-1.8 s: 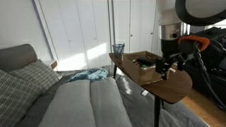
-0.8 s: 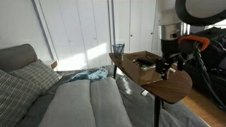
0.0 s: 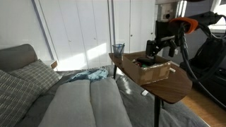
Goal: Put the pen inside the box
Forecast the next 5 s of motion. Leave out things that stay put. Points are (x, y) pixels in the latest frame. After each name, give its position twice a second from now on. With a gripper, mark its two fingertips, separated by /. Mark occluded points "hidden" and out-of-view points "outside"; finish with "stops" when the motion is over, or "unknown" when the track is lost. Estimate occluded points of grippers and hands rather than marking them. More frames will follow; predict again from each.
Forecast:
gripper: (170, 56)/(153, 62) (167, 50)/(150, 54) (168, 49)/(152, 53) (170, 45)/(158, 46) (169, 45)/(157, 47) (162, 40)/(151, 39) (152, 33)/(142, 30) (149, 34)/(139, 31) (145, 36)/(135, 33) (136, 40)/(127, 37) (134, 42)/(125, 40)

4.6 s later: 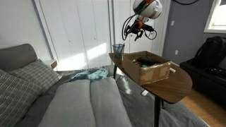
teal and black pen: (121, 50) (121, 50) (121, 50) (121, 50) (121, 50) (121, 50) (121, 50) (121, 49) (125, 44) (130, 38) (137, 34)
gripper: (135, 40)/(126, 38) (134, 44)/(125, 42) (133, 42)/(124, 42) (131, 42)/(123, 42) (129, 44)/(124, 44) (126, 44)/(124, 44) (125, 44)/(122, 44) (124, 43)/(123, 43) (121, 39)/(121, 39) (123, 25)/(122, 25) (138, 25)/(137, 25)

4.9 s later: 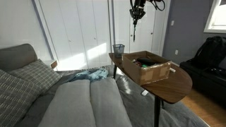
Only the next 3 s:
teal and black pen: (135, 33) (149, 38) (155, 39) (161, 40) (162, 48) (159, 55) (156, 58)
gripper: (136, 25)/(135, 25) (150, 30)/(150, 30) (155, 31)/(154, 31) (159, 32)/(159, 32) (160, 41)/(159, 41) (157, 49)/(156, 49) (155, 51)/(154, 51)

